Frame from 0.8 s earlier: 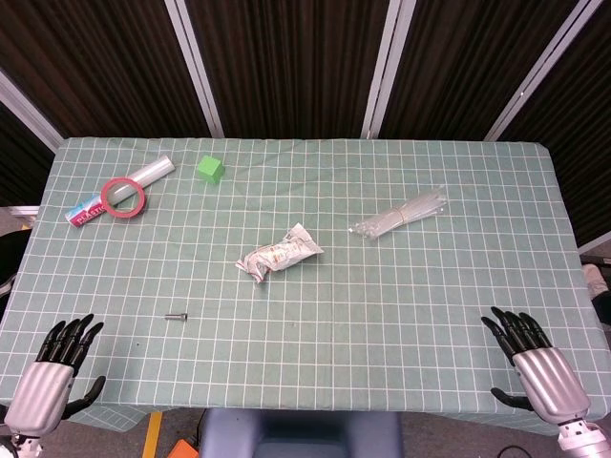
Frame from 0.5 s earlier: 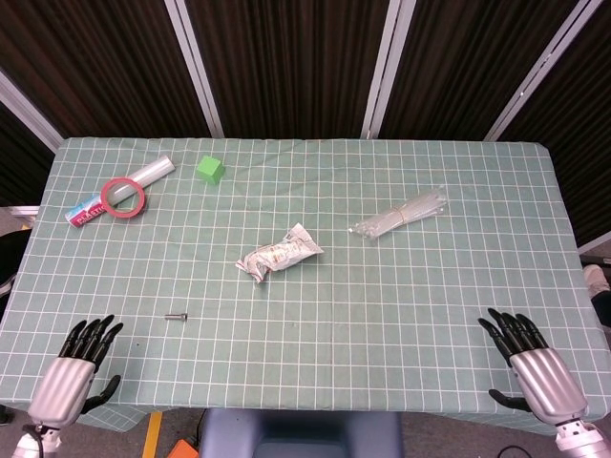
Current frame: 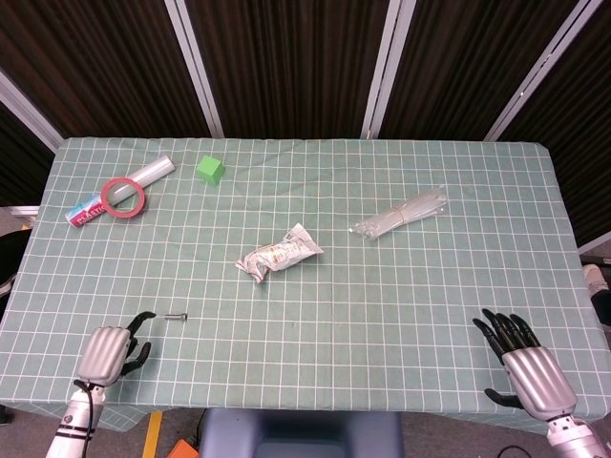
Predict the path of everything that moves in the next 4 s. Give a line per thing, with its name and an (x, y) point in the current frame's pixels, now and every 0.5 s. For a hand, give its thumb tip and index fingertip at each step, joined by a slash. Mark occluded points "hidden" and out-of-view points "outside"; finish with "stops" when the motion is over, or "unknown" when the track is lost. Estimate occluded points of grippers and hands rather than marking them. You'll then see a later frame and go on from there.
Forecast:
left robot hand: (149, 343)/(155, 315) (157, 333)/(161, 311) (162, 325)/(165, 312) (167, 321)/(169, 313) (171, 321)/(170, 314) (171, 319)/(171, 313) (178, 318)/(178, 311) (183, 318)/(184, 305) (158, 342)/(162, 309)

